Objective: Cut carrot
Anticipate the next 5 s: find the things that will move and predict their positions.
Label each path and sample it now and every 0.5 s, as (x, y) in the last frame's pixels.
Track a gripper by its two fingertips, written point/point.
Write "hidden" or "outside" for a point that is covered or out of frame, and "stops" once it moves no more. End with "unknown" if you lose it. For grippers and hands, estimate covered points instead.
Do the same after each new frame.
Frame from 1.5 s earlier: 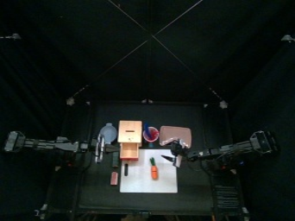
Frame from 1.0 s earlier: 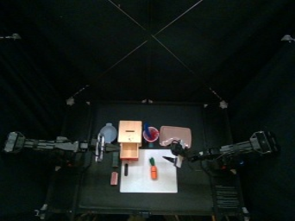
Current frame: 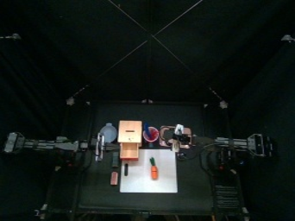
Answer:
red toy knife: (153, 133) (153, 133) (153, 133) (153, 133) (152, 133) (153, 133) (155, 132) (161, 135) (158, 144) (155, 152) (156, 154)
left gripper: (119, 147)/(119, 148) (120, 146)/(120, 148) (120, 146)/(120, 147) (120, 146)/(120, 147) (120, 145)/(120, 147) (120, 145)/(120, 147) (120, 145)/(120, 147) (121, 145)/(121, 147) (130, 149)/(130, 154) (138, 152)/(138, 159) (143, 151)/(143, 159)
right gripper: (161, 131)/(160, 141) (158, 130)/(157, 139) (155, 129)/(154, 137) (153, 128)/(152, 135) (153, 130)/(152, 133) (154, 130)/(154, 132) (159, 128)/(158, 130) (166, 133)/(166, 135) (163, 143)/(163, 144) (161, 151)/(161, 153) (162, 152)/(162, 154)

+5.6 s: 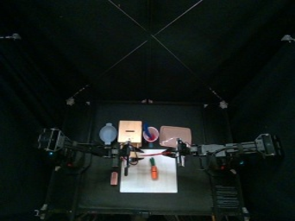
red toy knife: (156, 154) (156, 159) (156, 165) (159, 171) (159, 171) (159, 171) (159, 170) (159, 170) (159, 170) (158, 171) (158, 172)
left gripper: (144, 152)/(144, 158) (144, 158)/(144, 162) (145, 166)/(145, 167) (148, 172)/(147, 173) (149, 171)/(148, 173) (149, 171)/(149, 172) (149, 170)/(149, 172) (149, 170)/(149, 171) (149, 170)/(149, 171) (149, 171)/(149, 172) (150, 172)/(149, 174)
right gripper: (162, 153)/(162, 155) (162, 157)/(163, 159) (163, 163)/(164, 165) (166, 169)/(166, 170) (166, 169)/(167, 171) (167, 169)/(167, 171) (167, 168)/(167, 170) (167, 168)/(167, 170) (166, 168)/(167, 170) (166, 169)/(166, 171) (165, 171)/(166, 173)

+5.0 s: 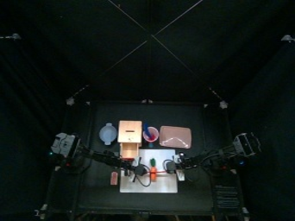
red toy knife: (158, 172) (158, 173) (158, 173) (158, 173) (158, 173) (158, 173) (159, 170) (160, 167) (163, 166) (171, 163) (176, 160)
left gripper: (150, 172)/(149, 173) (150, 173)/(149, 174) (150, 173)/(149, 174) (149, 173)/(149, 174) (149, 173)/(149, 174) (149, 172)/(149, 173) (149, 169)/(148, 171) (149, 165)/(149, 170) (150, 161)/(149, 169) (148, 160)/(147, 168) (145, 159)/(144, 168)
right gripper: (165, 171)/(166, 173) (165, 172)/(166, 173) (165, 172)/(166, 173) (165, 172)/(165, 173) (165, 172)/(165, 173) (165, 171)/(165, 173) (166, 168)/(167, 170) (168, 165)/(168, 167) (171, 164)/(171, 166) (178, 163)/(178, 165) (181, 162)/(180, 164)

